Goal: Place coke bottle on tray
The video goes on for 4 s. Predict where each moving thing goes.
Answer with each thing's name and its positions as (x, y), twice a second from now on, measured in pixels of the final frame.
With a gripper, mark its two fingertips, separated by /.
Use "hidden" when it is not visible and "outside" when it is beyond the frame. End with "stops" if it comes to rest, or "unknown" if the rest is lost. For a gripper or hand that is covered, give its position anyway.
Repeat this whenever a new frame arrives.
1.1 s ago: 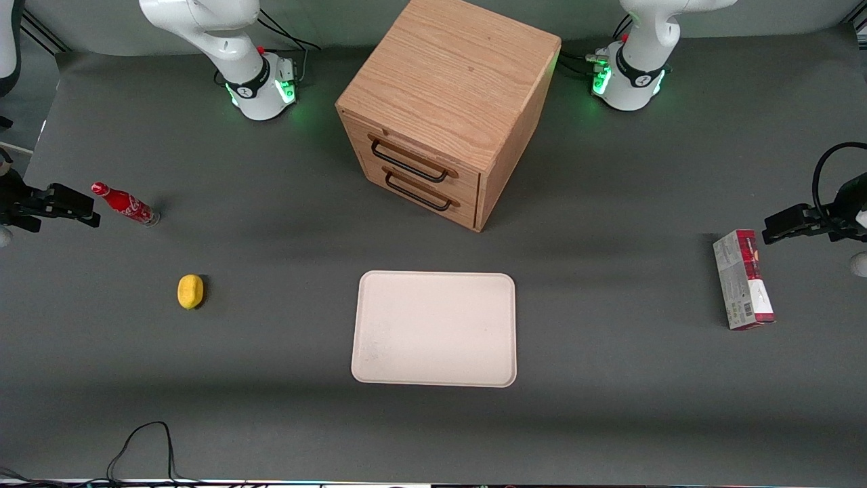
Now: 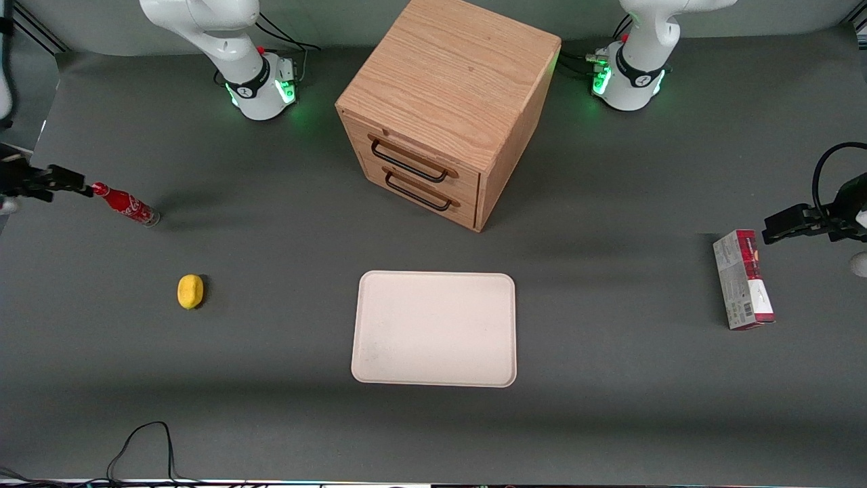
red coke bottle: (129, 206) (129, 206) (129, 206) (125, 213) (147, 245) (249, 290) (351, 336) (368, 352) (368, 355)
left gripper: (92, 194)/(84, 176) (120, 192)/(116, 173) (120, 195)/(116, 176) (106, 200)/(103, 186) (125, 235)/(122, 222) (235, 287)/(236, 272) (346, 340)/(351, 323) (364, 361)/(374, 340) (328, 342)/(335, 325)

